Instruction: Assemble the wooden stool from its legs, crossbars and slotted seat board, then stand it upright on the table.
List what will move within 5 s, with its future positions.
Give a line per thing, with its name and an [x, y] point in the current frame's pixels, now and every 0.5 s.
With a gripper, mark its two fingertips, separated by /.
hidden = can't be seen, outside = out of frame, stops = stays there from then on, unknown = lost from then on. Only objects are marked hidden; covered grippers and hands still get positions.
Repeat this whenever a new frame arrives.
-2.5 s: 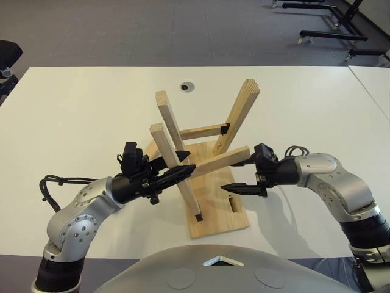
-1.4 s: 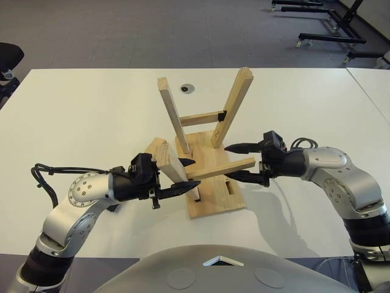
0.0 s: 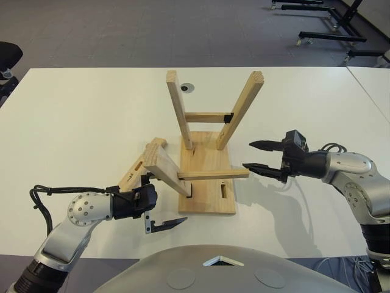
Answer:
wooden leg with crossbar: [185, 171] [185, 171] [185, 170] [186, 173] [187, 178] stops
slotted wooden leg with black tip: [133, 174] [133, 174] [133, 174] [133, 174] [133, 174] [133, 174] [134, 174] [135, 169] [128, 112] [179, 52] [223, 64]
left gripper: [177, 175]/[188, 218] [157, 144]/[168, 196] [149, 90]/[161, 149] [170, 80]/[185, 131] [174, 143]/[191, 175] [131, 146]/[152, 169] [124, 168]/[146, 184] [131, 167]/[144, 178] [121, 117]/[134, 129] [160, 68]/[174, 89] [191, 84]/[203, 108]
right gripper: [249, 144]/[242, 165] [249, 145]/[242, 166] [246, 145]/[239, 165] [241, 144]/[234, 165] [242, 146]/[236, 166] [248, 145]/[241, 165] [249, 143]/[243, 162] [249, 141]/[244, 157] [249, 121]/[244, 142] [244, 64]/[246, 91] [233, 28]/[239, 55]

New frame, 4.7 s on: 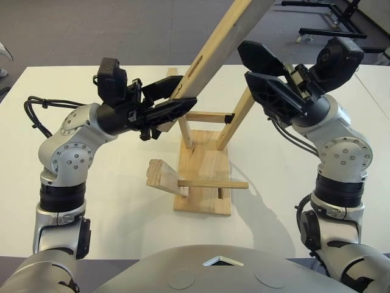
wooden stool seat with two braced legs: [208, 148] [208, 148] [208, 148] [207, 148] [206, 148] [203, 149] [195, 146] [193, 144] [194, 144] [194, 143] [192, 142]
wooden leg with crossbar: [185, 179] [185, 179] [183, 179] [182, 179] [175, 177] [163, 174] [148, 167] [146, 163] [152, 163] stops
slotted wooden leg with black tip: [211, 59] [232, 68] [245, 110] [258, 153] [257, 171] [245, 171] [241, 169] [240, 170] [240, 171] [237, 172] [231, 172]
left gripper: [186, 77]/[197, 100] [195, 89]/[206, 114] [159, 80]/[170, 107] [123, 71]/[133, 100] [108, 67]/[116, 94] [106, 66]/[112, 89] [110, 77]/[118, 101] [119, 89]/[131, 112] [130, 101]/[149, 124] [133, 107]/[157, 128] [132, 108]/[158, 128]
right gripper: [239, 43]/[246, 73] [229, 18]/[235, 43] [239, 71]/[244, 94] [248, 125]/[253, 146] [246, 147]/[250, 167] [238, 148]/[239, 169] [236, 147]/[236, 170] [234, 149]/[234, 172] [233, 153]/[232, 175] [228, 155]/[227, 177] [221, 155]/[219, 178]

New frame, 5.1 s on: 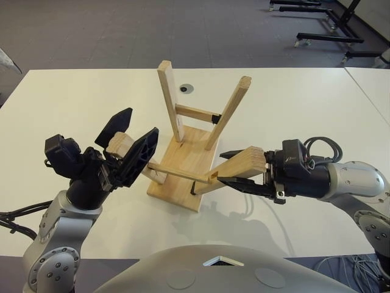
wooden stool seat with two braced legs: [191, 142] [187, 139] [177, 131] [174, 126] [166, 120] [168, 118] [170, 115] stops
wooden leg with crossbar: [150, 163] [145, 161] [144, 155] [142, 149] [135, 143] [139, 139] [143, 137] [147, 136] [146, 136] [146, 137] [147, 139]
slotted wooden leg with black tip: [230, 172] [222, 167] [216, 162] [210, 157] [200, 145] [204, 140] [208, 135] [211, 131] stops
left gripper: [132, 109]/[158, 128] [125, 109]/[152, 126] [121, 104]/[149, 120] [119, 100]/[147, 117] [111, 96]/[138, 109] [118, 89]/[144, 103] [122, 87]/[149, 104] [131, 82]/[156, 106] [154, 64]/[173, 106] [173, 61]/[185, 112] [188, 79]/[191, 126]
right gripper: [219, 155]/[217, 178] [213, 151]/[209, 172] [209, 147]/[204, 168] [202, 143]/[197, 164] [191, 132]/[187, 152] [185, 125]/[181, 148] [196, 112]/[187, 142] [205, 100]/[192, 136] [206, 97]/[191, 133] stops

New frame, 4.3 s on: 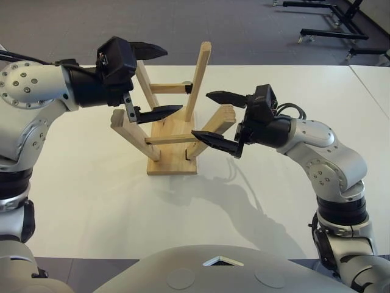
wooden stool seat with two braced legs: [171, 114] [170, 114] [169, 115] [169, 115] [169, 115] [169, 115] [169, 115] [168, 115] [161, 119] [158, 121] [157, 122]
wooden leg with crossbar: [146, 136] [146, 139] [147, 140] [146, 141] [146, 141] [145, 141] [144, 140] [142, 142] [138, 148] [138, 152] [140, 155]
left gripper: [168, 53]/[183, 106] [182, 72]/[189, 120] [193, 91]/[195, 134] [195, 97]/[197, 139] [193, 96]/[196, 136] [189, 96]/[194, 135] [185, 97]/[191, 133] [181, 103]/[188, 140] [172, 109]/[178, 145] [171, 109]/[179, 145] [175, 106]/[186, 142]
right gripper: [206, 95]/[191, 132] [206, 96]/[190, 133] [204, 99]/[188, 135] [199, 102]/[183, 138] [198, 103]/[183, 140] [196, 101]/[182, 140] [195, 99]/[180, 139] [194, 99]/[178, 138] [191, 98]/[177, 139] [191, 98]/[178, 139] [193, 98]/[181, 137]

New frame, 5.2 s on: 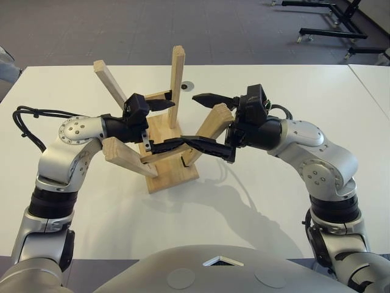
wooden leg with crossbar: [140, 155] [140, 155] [138, 158] [139, 158] [139, 158] [139, 157] [136, 156] [131, 156] [132, 155] [135, 153] [137, 153]
slotted wooden leg with black tip: [208, 134] [208, 134] [207, 136] [207, 136] [207, 136] [207, 136] [203, 136] [198, 136] [199, 136] [201, 136] [203, 134]
left gripper: [175, 104]/[187, 140] [177, 107]/[189, 142] [177, 124]/[189, 154] [177, 118]/[189, 149] [176, 112]/[188, 144] [177, 109]/[189, 142] [176, 110]/[188, 143] [163, 96]/[180, 128] [92, 84]/[117, 120] [70, 102]/[92, 139] [86, 115]/[104, 151]
right gripper: [192, 98]/[180, 137] [192, 98]/[180, 137] [191, 96]/[179, 137] [190, 96]/[178, 137] [190, 96]/[178, 137] [190, 96]/[177, 137] [182, 100]/[170, 141] [174, 103]/[163, 145] [179, 97]/[168, 140] [183, 94]/[171, 137] [221, 69]/[205, 107]

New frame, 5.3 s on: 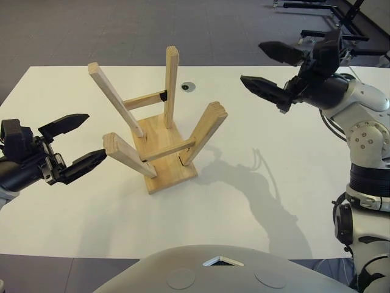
wooden stool seat with two braced legs: [154, 123] [155, 123] [155, 123] [158, 122] [168, 120] [176, 125] [183, 129] [184, 129] [185, 129] [186, 128] [188, 127]
wooden leg with crossbar: [140, 153] [143, 153] [143, 153] [141, 150] [143, 147] [154, 153] [165, 160] [166, 160] [166, 160] [168, 160] [174, 159]
slotted wooden leg with black tip: [204, 133] [206, 132] [206, 131] [204, 135] [208, 139] [220, 144] [232, 149] [232, 149] [233, 149] [235, 149] [239, 148]
left gripper: [89, 115]/[107, 151] [93, 112]/[111, 149] [96, 114]/[113, 150] [95, 113]/[113, 148] [101, 110]/[119, 144] [117, 117]/[130, 152] [132, 123]/[141, 159] [147, 112]/[157, 150] [162, 102]/[173, 140] [174, 100]/[186, 136] [175, 126]/[190, 151]
right gripper: [259, 45]/[240, 77] [237, 85]/[226, 119] [232, 88]/[222, 122] [227, 94]/[218, 129] [227, 102]/[220, 137] [234, 109]/[231, 145] [242, 117]/[241, 153] [231, 103]/[233, 144] [220, 89]/[224, 135] [215, 69]/[223, 119] [234, 34]/[249, 81]

